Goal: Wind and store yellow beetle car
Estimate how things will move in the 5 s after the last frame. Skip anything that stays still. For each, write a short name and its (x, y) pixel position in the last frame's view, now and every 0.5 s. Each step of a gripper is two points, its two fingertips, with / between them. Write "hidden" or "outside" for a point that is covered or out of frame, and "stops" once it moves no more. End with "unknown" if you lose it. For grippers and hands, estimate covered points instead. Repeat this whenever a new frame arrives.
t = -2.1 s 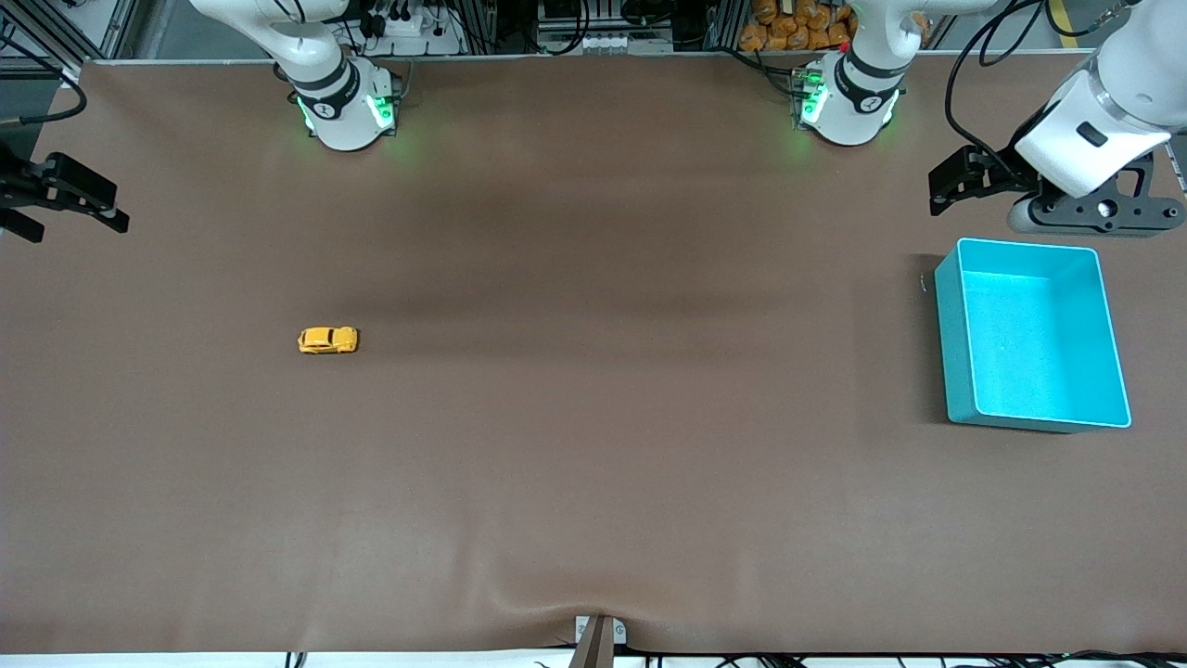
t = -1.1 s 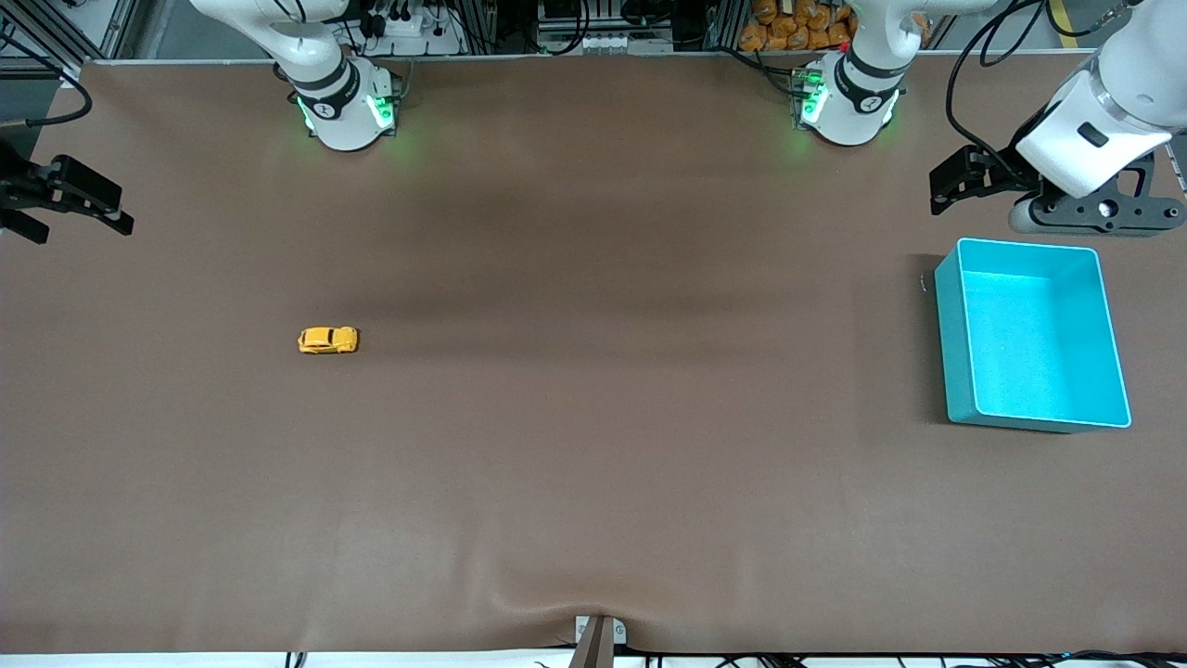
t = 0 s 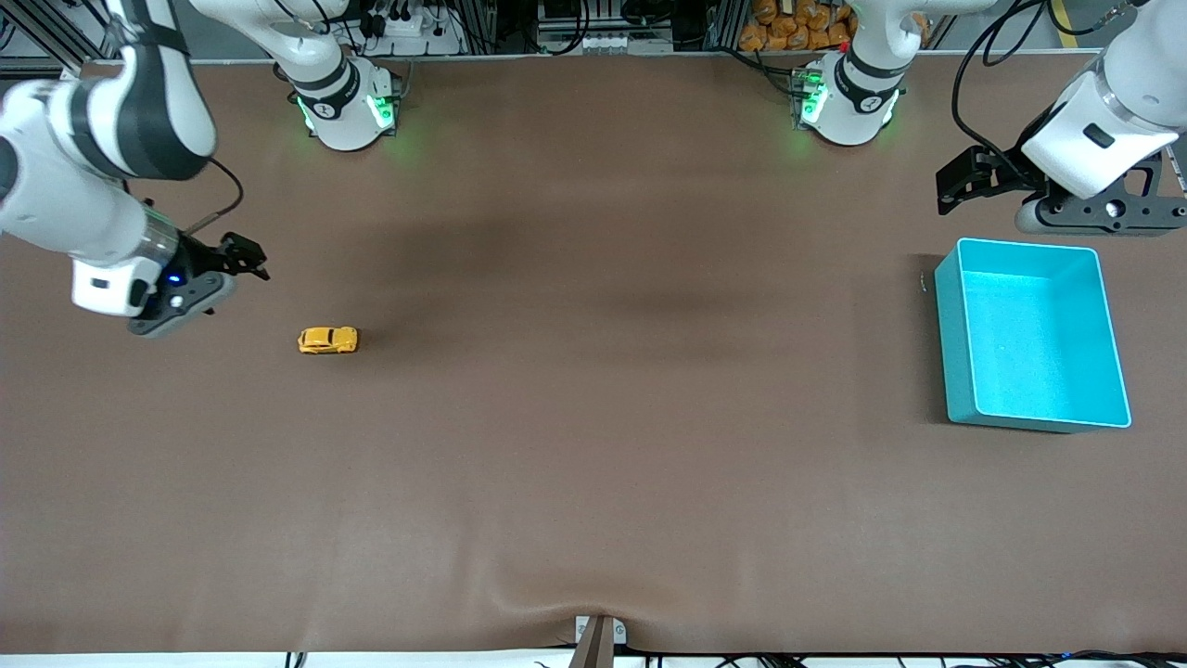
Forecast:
yellow beetle toy car: (328, 340) (328, 340) (328, 340) (328, 340) (328, 340) (328, 340) (327, 340) (324, 341) (311, 341) (285, 343) (260, 344)
robot's right gripper: (212, 308)/(263, 276) (266, 325)/(299, 281) (298, 353)/(312, 307) (308, 354)/(313, 316) (312, 355)/(316, 321) (317, 354)/(321, 326) (320, 351)/(323, 330) (319, 351)/(320, 331) (302, 352)/(304, 332) (275, 354)/(278, 333) (249, 355)/(252, 334)

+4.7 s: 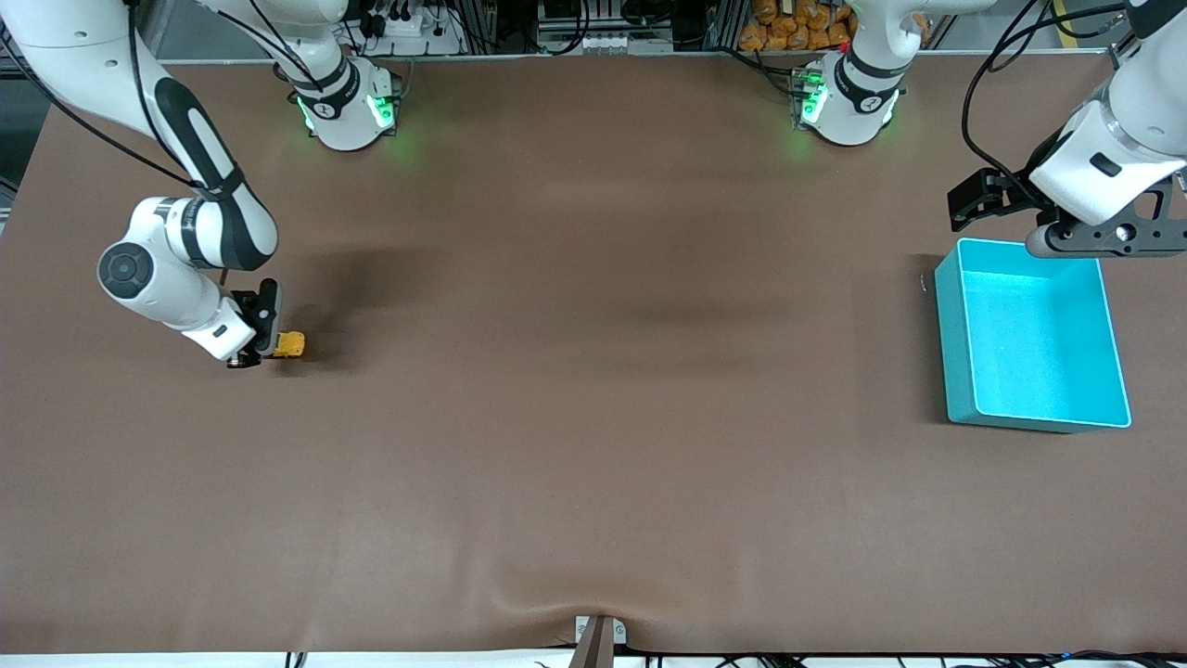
yellow beetle toy car: (276, 343) (251, 345) (224, 344) (203, 343) (223, 343) (246, 342) (365, 344) (676, 343) (867, 317) (890, 314) (890, 314)
robot's left gripper: (957, 224)/(1035, 224) (957, 224)/(1036, 224) (957, 224)/(1036, 224) (957, 224)/(1036, 224) (956, 224)/(1035, 224) (960, 224)/(1038, 224) (960, 224)/(1038, 224) (963, 225)/(1041, 224) (966, 225)/(1045, 224) (958, 244)/(1030, 241) (941, 307)/(998, 294)
robot's right gripper: (265, 354)/(268, 333) (239, 354)/(242, 333) (215, 353)/(219, 333) (191, 353)/(196, 332) (176, 352)/(181, 332) (180, 355)/(186, 318) (148, 360)/(156, 312) (127, 351)/(137, 302) (104, 347)/(116, 297) (24, 348)/(50, 293) outside/(47, 283)

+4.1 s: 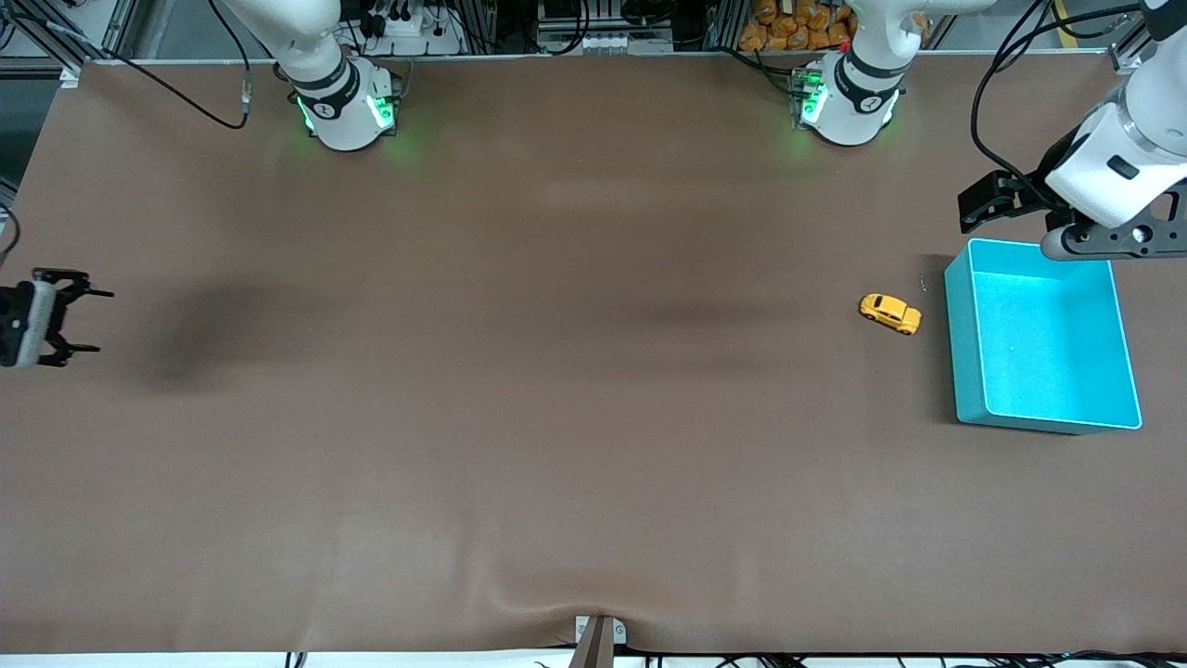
robot's left gripper: (966, 226)/(1045, 224) (956, 255)/(1026, 251) (941, 307)/(997, 295) (941, 307)/(997, 295) (941, 307)/(997, 295) (937, 309)/(992, 296) (939, 312)/(991, 295) (939, 309)/(990, 291) (928, 304)/(978, 286) (905, 321)/(947, 295) (883, 329)/(916, 297)
robot's right gripper: (96, 346)/(109, 296) (13, 348)/(43, 292) outside/(52, 281) (26, 310)/(95, 274) (28, 282)/(106, 259) (62, 262)/(141, 248) (73, 259)/(152, 248) (70, 250)/(149, 239) (75, 239)/(153, 229) stops

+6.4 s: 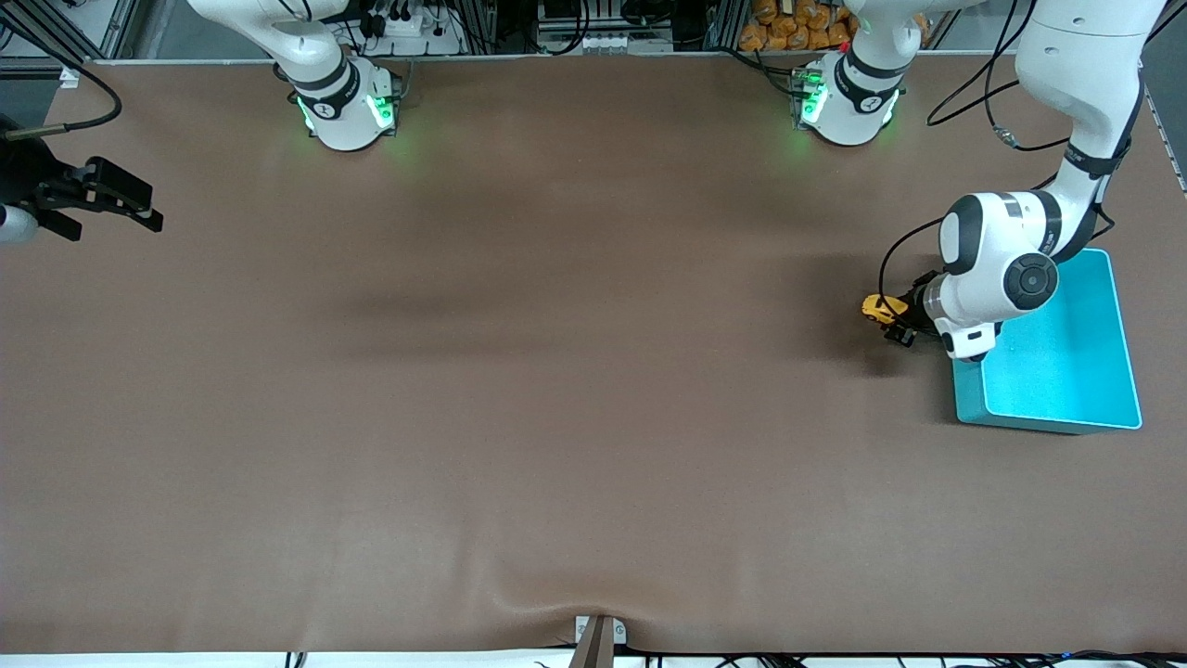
yellow beetle toy car: (890, 314) (890, 317) (930, 314) (982, 310) (1034, 306) (1044, 327) (1038, 333) (1029, 336) (1021, 339) stops
robot's left gripper: (889, 326)/(903, 299) (891, 324)/(901, 304) (909, 327)/(919, 306) (953, 323)/(967, 302) (1025, 313)/(1048, 300) (1036, 331)/(1061, 324) (1029, 335)/(1055, 330) (1019, 337)/(1044, 333) (1013, 340)/(1038, 336) (1014, 344)/(1069, 338) (1045, 355)/(1103, 348)

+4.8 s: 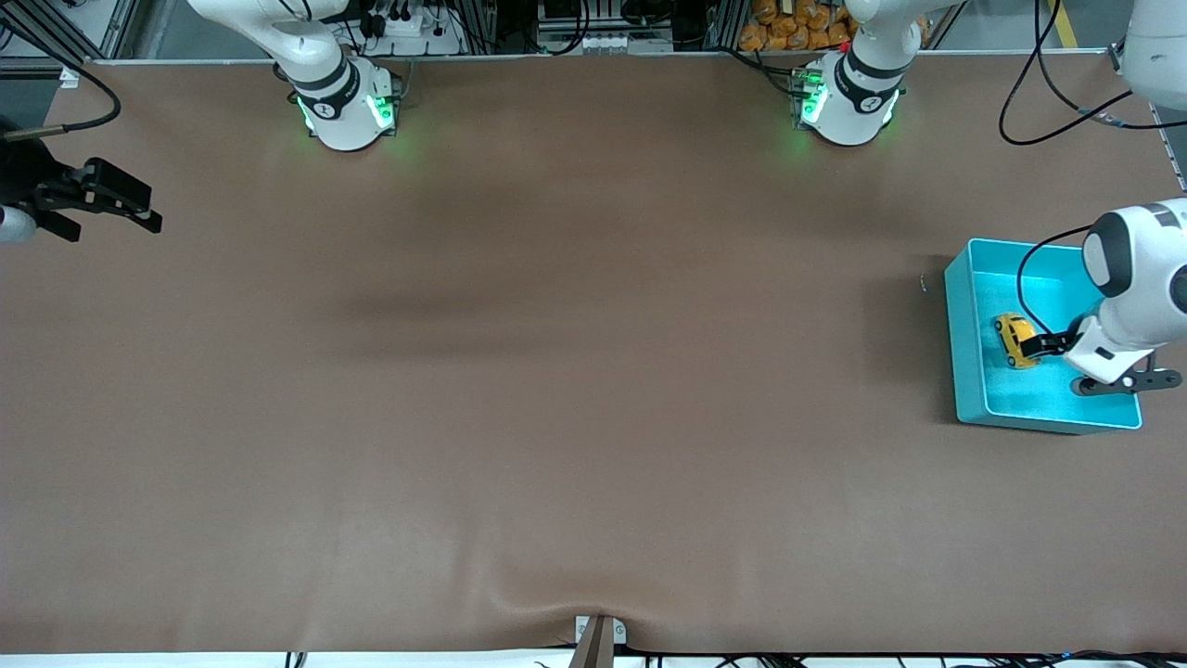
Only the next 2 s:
robot's left gripper: (1034, 353)/(1091, 347) (1062, 350)/(1123, 340) (1056, 319)/(1130, 313) (1014, 277)/(1095, 280) (962, 226)/(1045, 229)

